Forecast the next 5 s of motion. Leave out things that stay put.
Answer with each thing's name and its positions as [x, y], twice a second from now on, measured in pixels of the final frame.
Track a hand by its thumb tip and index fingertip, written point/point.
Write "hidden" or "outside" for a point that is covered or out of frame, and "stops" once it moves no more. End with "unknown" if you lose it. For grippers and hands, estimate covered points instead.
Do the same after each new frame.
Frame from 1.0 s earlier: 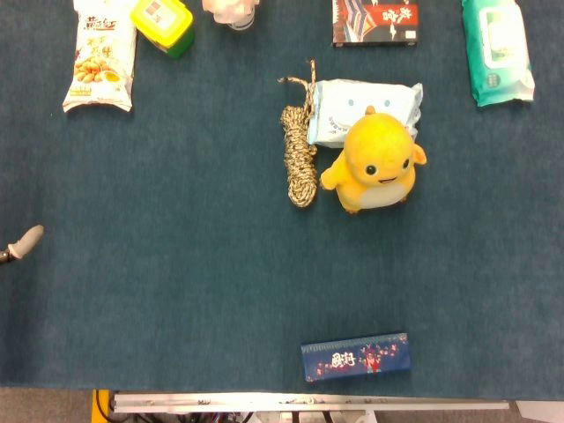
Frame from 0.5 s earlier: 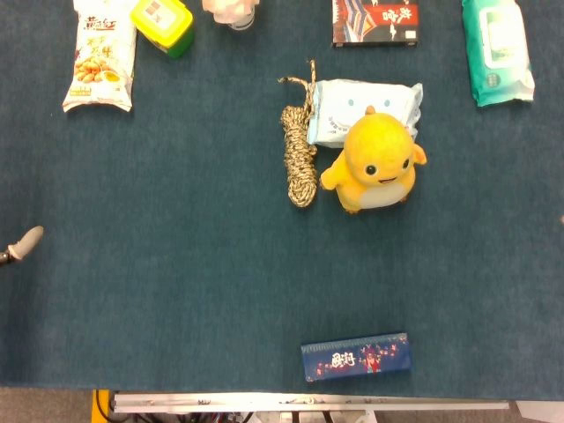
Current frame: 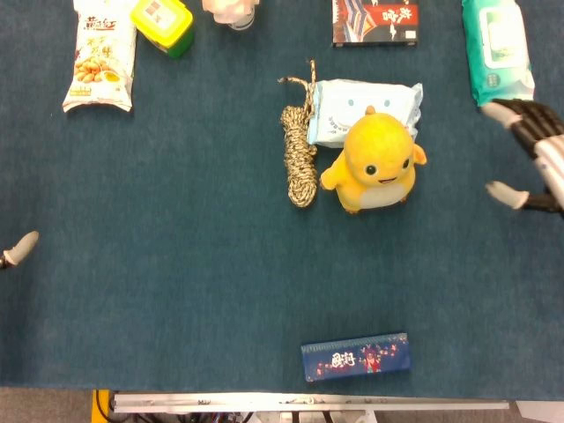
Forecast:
right robot hand: [489, 186]/[483, 107] [406, 183]/[386, 108] [348, 183]/[324, 113] [344, 190]/[324, 119] [350, 189]/[329, 112] [347, 192]/[329, 119] [362, 179]/[348, 103] [359, 182]/[342, 102] [349, 191]/[331, 114] [362, 172]/[350, 96] [402, 159]/[397, 73]

